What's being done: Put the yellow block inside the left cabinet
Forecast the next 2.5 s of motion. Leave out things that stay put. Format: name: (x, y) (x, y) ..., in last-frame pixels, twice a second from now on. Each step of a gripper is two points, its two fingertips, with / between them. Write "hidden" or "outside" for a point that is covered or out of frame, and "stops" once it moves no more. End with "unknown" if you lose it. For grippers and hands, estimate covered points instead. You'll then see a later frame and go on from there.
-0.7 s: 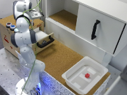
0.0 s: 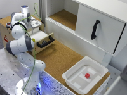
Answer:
yellow block: (33, 40) (33, 40) (33, 40) hidden hidden (36, 35)
gripper: (33, 31)/(26, 33) (36, 34)/(31, 37) (36, 35)/(31, 38) (36, 36)/(31, 39) (35, 37)/(32, 39) (36, 35)/(34, 36)

